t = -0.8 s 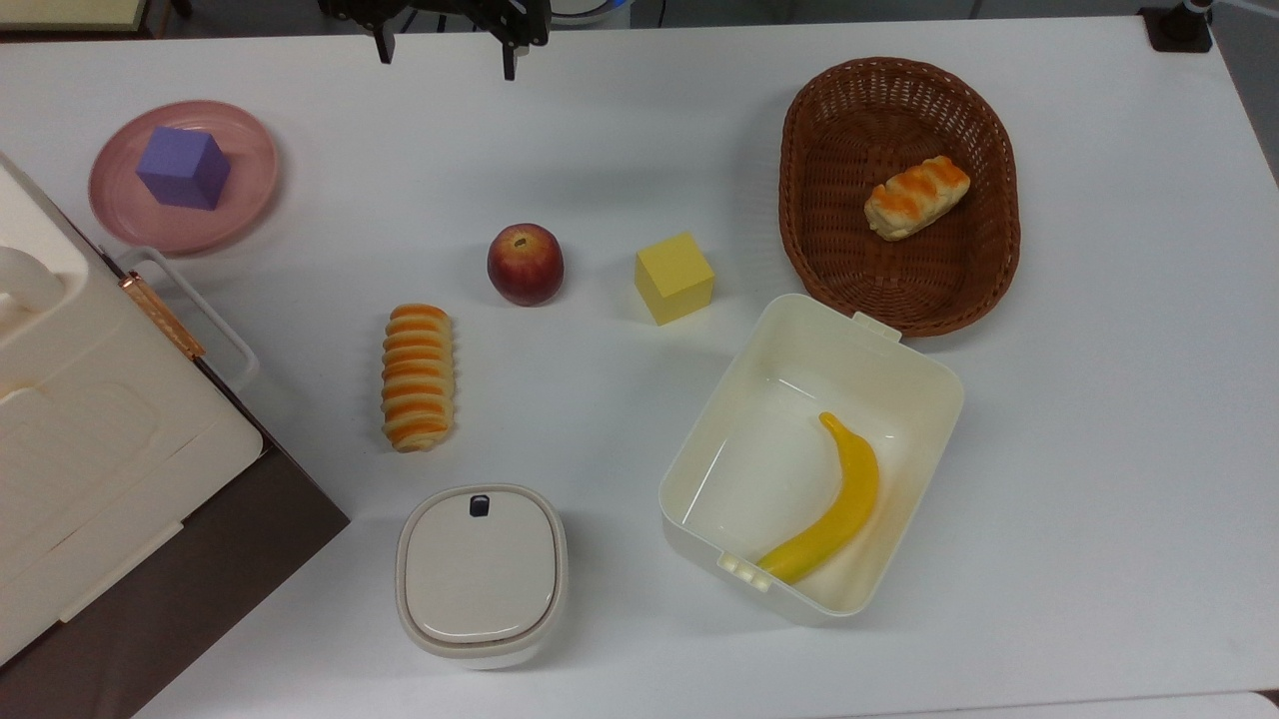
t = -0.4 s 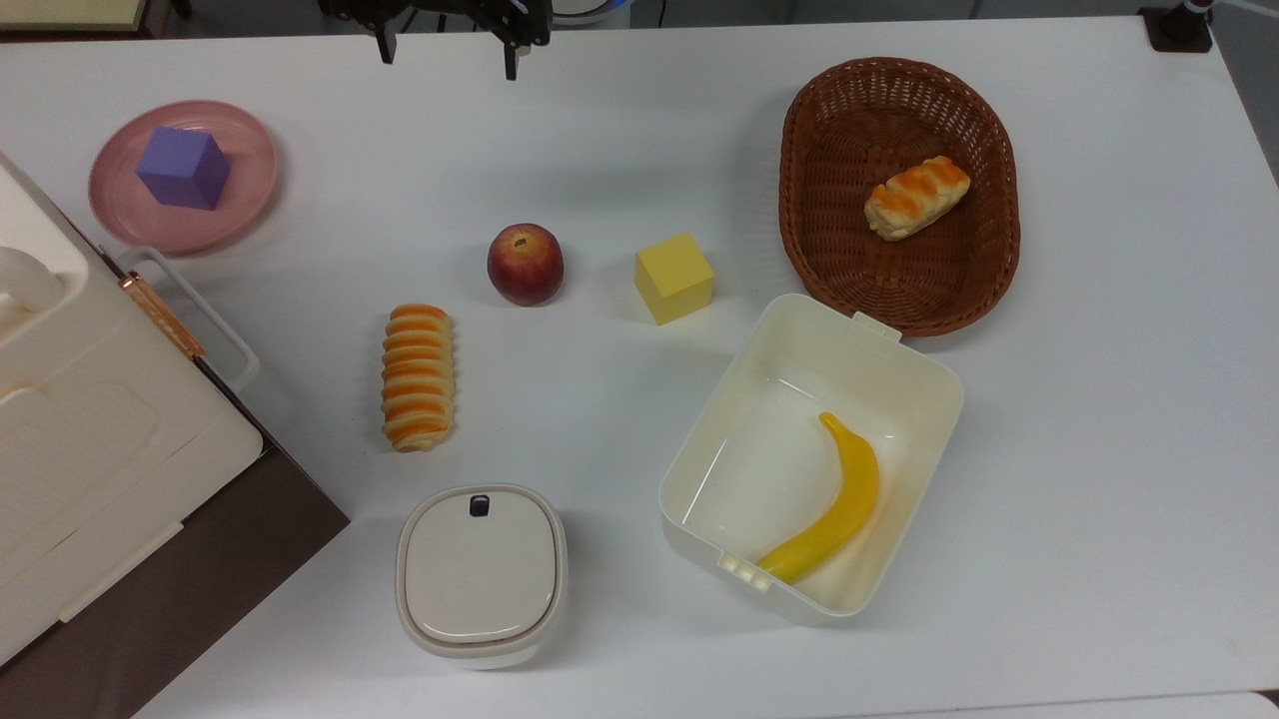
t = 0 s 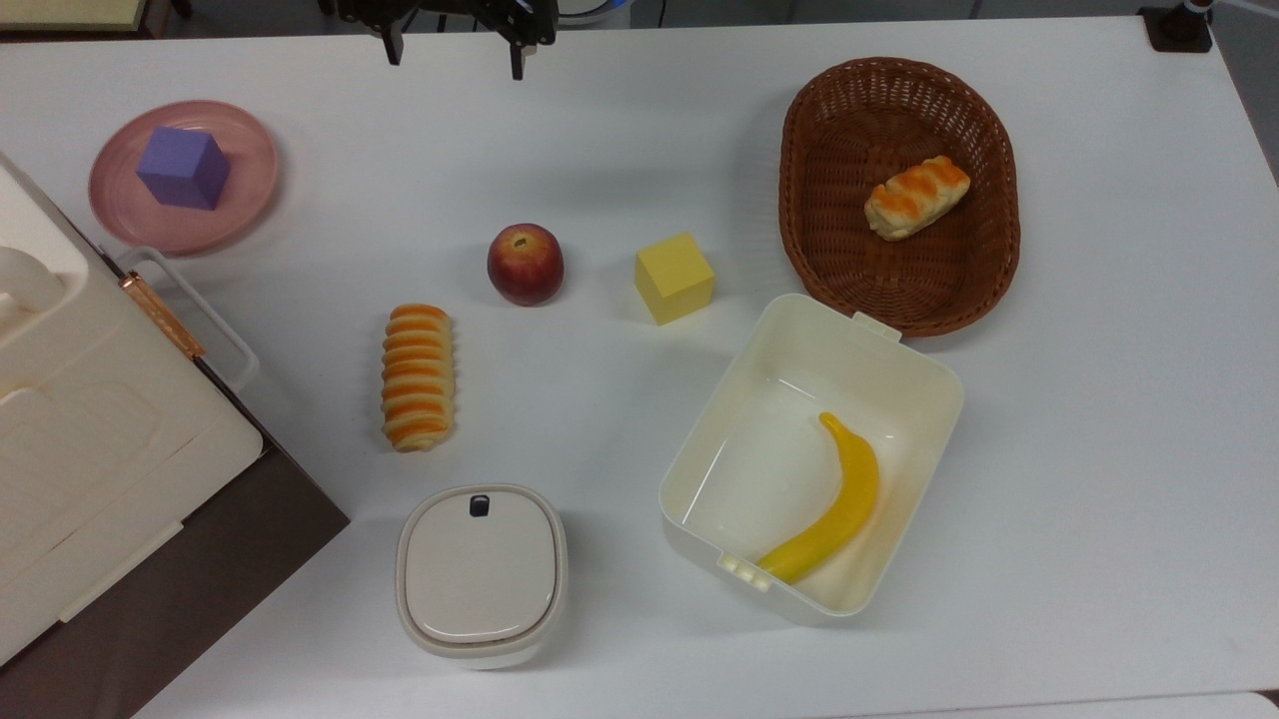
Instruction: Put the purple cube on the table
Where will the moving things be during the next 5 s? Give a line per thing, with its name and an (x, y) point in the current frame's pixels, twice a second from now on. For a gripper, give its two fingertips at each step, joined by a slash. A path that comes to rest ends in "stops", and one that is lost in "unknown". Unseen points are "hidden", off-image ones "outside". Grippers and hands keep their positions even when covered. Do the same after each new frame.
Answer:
purple cube: (184, 168) (184, 168) (184, 168) (184, 168) (184, 168) (184, 168) (180, 171) (174, 172) (341, 228) (455, 279) (511, 329)
gripper: (401, 55)/(513, 68) (259, 35)/(371, 46) outside (97, 30)/(190, 39) (135, 105)/(221, 112) (144, 155)/(226, 161) (160, 168)/(213, 172) (153, 166)/(210, 172) (323, 240)/(382, 241) (441, 273)/(499, 272) (461, 302)/(535, 305)

